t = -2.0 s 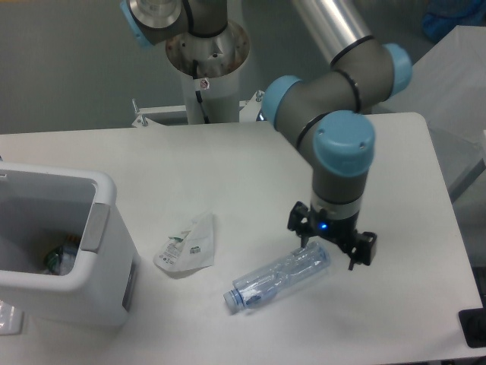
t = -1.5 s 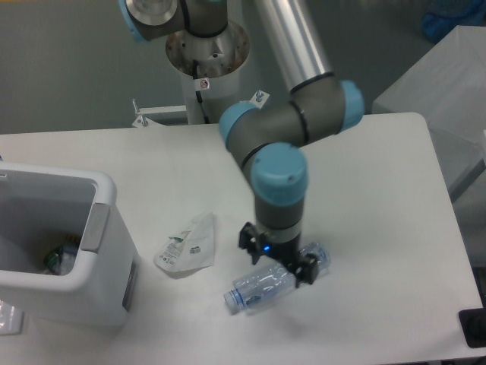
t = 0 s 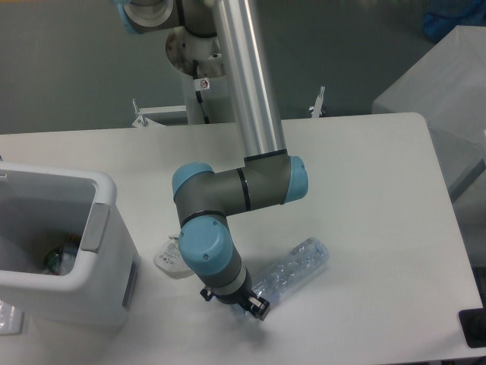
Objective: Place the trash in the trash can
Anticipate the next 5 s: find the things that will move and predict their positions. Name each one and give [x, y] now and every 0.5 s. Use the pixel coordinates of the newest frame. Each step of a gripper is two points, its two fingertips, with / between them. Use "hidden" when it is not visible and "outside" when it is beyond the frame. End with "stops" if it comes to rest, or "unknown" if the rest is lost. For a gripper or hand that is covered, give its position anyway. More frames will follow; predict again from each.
clear plastic bottle: [286, 275] [297, 278] [288, 290] [240, 290] [156, 260] [82, 230] [27, 208] [44, 220] [72, 234] stops
gripper: [255, 311]/[236, 298] [273, 313]/[252, 301] [289, 328]/[258, 317] [245, 313]/[209, 294] [134, 267]/[99, 233] [55, 230]/[23, 185] outside outside [8, 214]/outside [125, 200]/[78, 144] [215, 188]/[168, 160]

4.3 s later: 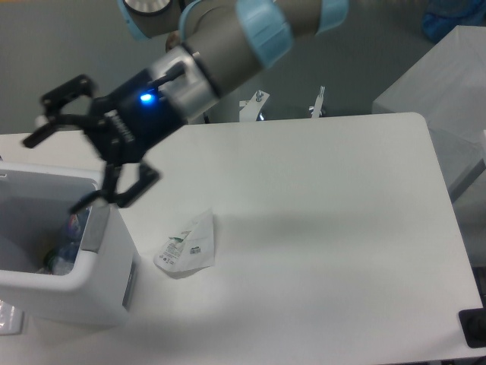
white plastic wrapper: [189, 248] [189, 248] [189, 248] [189, 248] [189, 248] [189, 248] [189, 248] [187, 247] [179, 241] [170, 235] [178, 232]
gripper: [73, 208]/[32, 147] [192, 190]/[142, 153] [211, 177]/[167, 154] [184, 194]/[148, 170] [185, 225]/[154, 200] [188, 238]/[160, 213] [194, 240]/[164, 216] [197, 244]/[169, 223] [177, 228]/[177, 228] [176, 224]/[176, 224] [184, 202]/[184, 202]

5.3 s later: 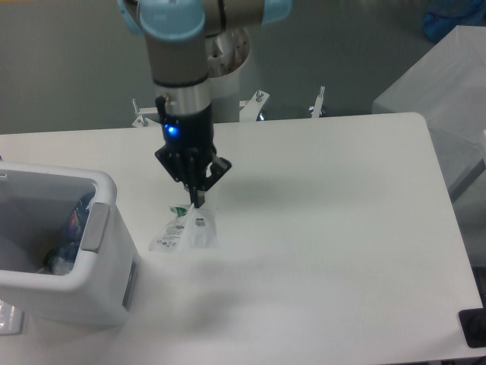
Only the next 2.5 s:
white plastic wrapper: [187, 230] [168, 240] [90, 242] [38, 240] stops
gripper: [198, 203]/[198, 203] [202, 215]/[202, 215] [128, 215]/[128, 215] [31, 213]/[30, 213] [58, 222]/[12, 185] [121, 233]/[65, 201]

